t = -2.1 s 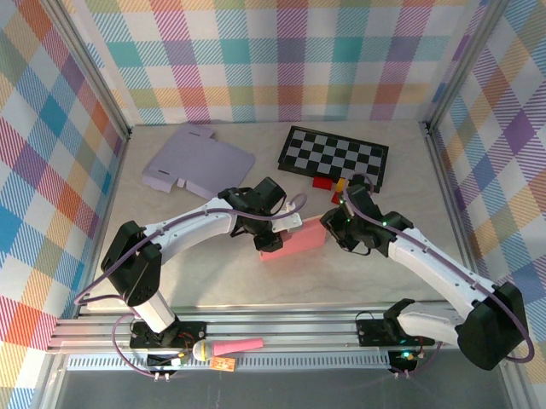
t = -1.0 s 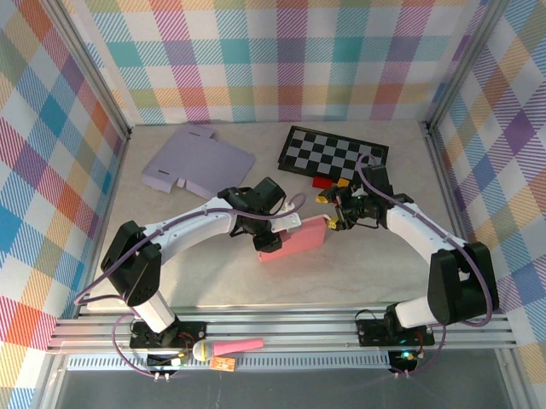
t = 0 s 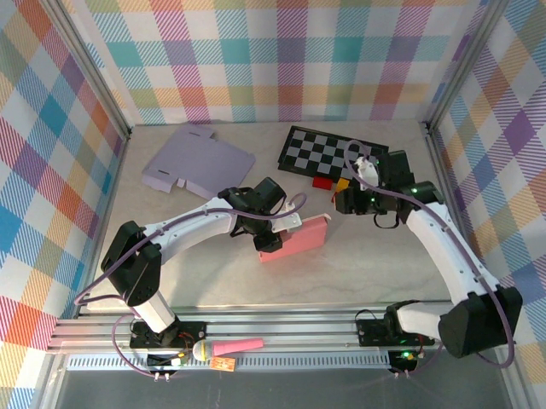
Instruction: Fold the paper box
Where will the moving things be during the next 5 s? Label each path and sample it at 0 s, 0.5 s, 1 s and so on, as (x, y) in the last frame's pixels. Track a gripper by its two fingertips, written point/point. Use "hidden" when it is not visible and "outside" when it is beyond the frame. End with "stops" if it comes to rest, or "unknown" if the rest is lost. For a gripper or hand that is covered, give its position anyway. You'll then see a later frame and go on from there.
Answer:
robot's left gripper: (274, 237)/(277, 245) (274, 237)/(277, 246) (274, 237)/(277, 246) (274, 237)/(277, 246) (274, 236)/(277, 245) (274, 235)/(277, 244) (272, 225)/(279, 238) (268, 213)/(279, 225) (237, 225)/(243, 227) (243, 236)/(250, 238) (250, 231)/(254, 233)
robot's right gripper: (336, 203)/(349, 202) (324, 213)/(336, 210) (323, 217)/(331, 214) (325, 218)/(330, 216) (326, 217)/(327, 216) stops

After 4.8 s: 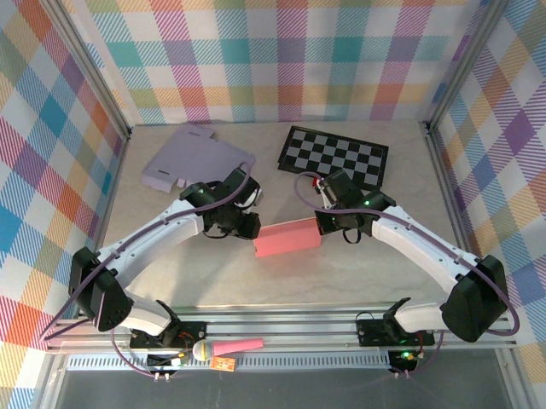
robot's right gripper: (323, 220)/(324, 219) (323, 219)/(324, 219) (323, 219)/(324, 219) (324, 219)/(324, 218) (324, 219)/(325, 218) (324, 221)/(325, 221) (320, 208)/(338, 220) (320, 207)/(326, 225) (320, 213)/(322, 222) (321, 217)/(323, 225) (320, 217)/(323, 225)

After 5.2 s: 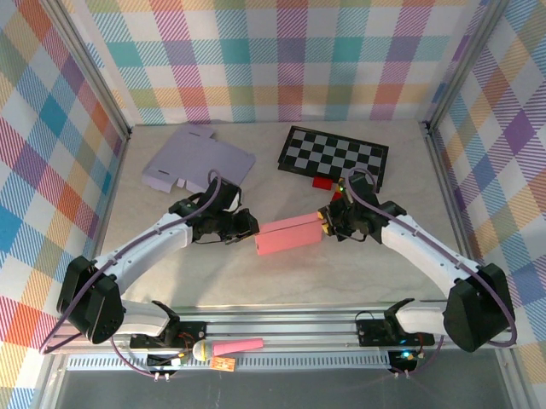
pink paper box: (289, 233) (291, 235) (299, 230) (304, 227) (304, 227) (307, 228) (318, 237) (357, 234) stops
robot's left gripper: (254, 233)/(257, 232) (257, 235)/(259, 234) (264, 240)/(266, 240) (263, 249)/(265, 249) (269, 246)/(280, 240) (279, 240)/(285, 238) (286, 243)/(290, 243) (325, 240)/(329, 239) (326, 239)/(336, 237) (247, 186)/(254, 180) (213, 188)/(219, 182)
robot's right gripper: (320, 217)/(323, 225) (322, 221)/(327, 230) (321, 217)/(330, 238) (327, 237)/(334, 256) (330, 221)/(342, 236) (336, 215)/(348, 229) (338, 211)/(351, 224) (344, 203)/(358, 215) (342, 202)/(357, 213) (334, 195)/(347, 205) (309, 187)/(322, 195)

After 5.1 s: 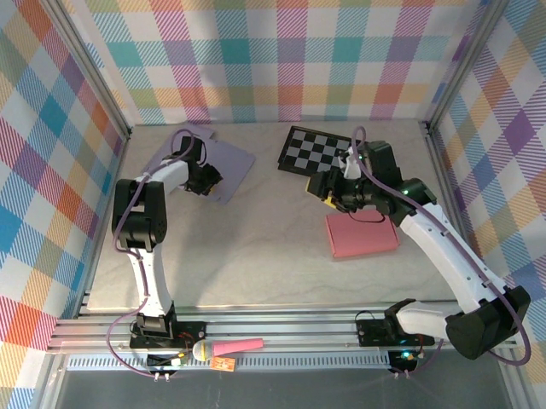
lavender cardboard box blank: (199, 164) (202, 177) (228, 204) (231, 207) (233, 212) (250, 223) (259, 228) (260, 229) (261, 229) (262, 226) (266, 219)
robot's left gripper: (214, 188)/(219, 183) (220, 203)/(223, 199) (260, 231)/(261, 228) (223, 198)/(227, 188) (196, 213)/(202, 206) (217, 244)/(219, 239) (215, 222)/(219, 213) (207, 241)/(212, 235) (209, 247)/(215, 242) (191, 216)/(204, 203) (192, 203)/(197, 182)
robot's right gripper: (307, 189)/(319, 197) (305, 192)/(317, 200) (304, 211)/(317, 219) (286, 221)/(298, 230) (272, 221)/(283, 231) (275, 235)/(286, 245) (260, 256)/(271, 264) (246, 263)/(256, 271) (242, 260)/(248, 265) (238, 241)/(239, 241) (256, 204)/(256, 204)

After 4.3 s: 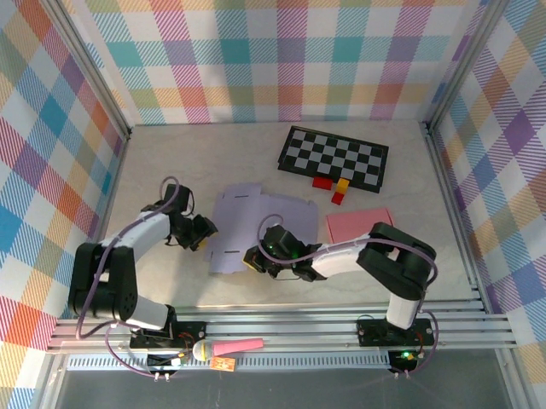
lavender cardboard box blank: (260, 228) (264, 222) (269, 215) (261, 210) (237, 206) (228, 209) (229, 214) (233, 205) (241, 187) (249, 169) (247, 168)
robot's left gripper: (206, 242)/(214, 235) (182, 207)/(193, 188) (211, 209)/(210, 187) (230, 197)/(226, 183) (210, 178)/(210, 178) (186, 171)/(186, 170) (187, 160)/(187, 159) (194, 153)/(194, 152) (197, 155)/(197, 155) (198, 161)/(196, 140) (203, 185)/(193, 161)
robot's right gripper: (244, 259)/(244, 260) (244, 211)/(244, 211) (265, 197)/(265, 198) (263, 197)/(264, 197) (277, 186)/(282, 200) (273, 189)/(277, 213) (248, 167)/(247, 198) (251, 156)/(250, 185) (258, 162)/(258, 176) (271, 162)/(271, 164) (274, 158)/(274, 159)

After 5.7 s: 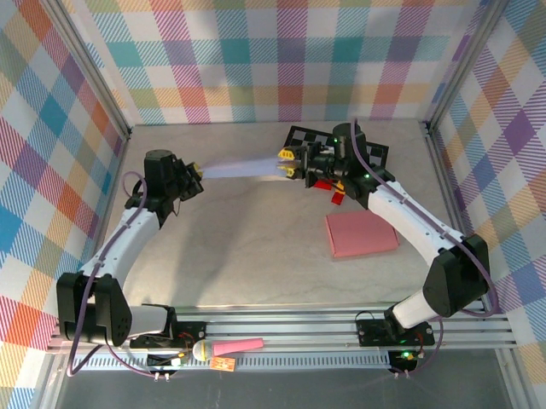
lavender cardboard box blank: (246, 171) (253, 190) (249, 184) (245, 182) (245, 178) (249, 191) (254, 207) (256, 219) (255, 223) stops
robot's left gripper: (198, 169)/(198, 169) (193, 172)/(193, 172) (192, 173)/(192, 172) (190, 173)/(190, 173) (189, 173)/(189, 173) (191, 180)/(187, 169) (150, 195)/(151, 175) (171, 197)/(181, 183) (186, 221)/(192, 217) (192, 236)/(197, 232) (194, 236)/(203, 231)
robot's right gripper: (280, 155)/(280, 164) (277, 174)/(280, 204) (266, 176)/(269, 204) (249, 174)/(250, 182) (247, 167)/(247, 173) (247, 167)/(247, 168) (258, 166)/(259, 167) (247, 176)/(247, 177) (241, 176)/(241, 177) (245, 192)/(245, 192) (245, 192)/(246, 192)

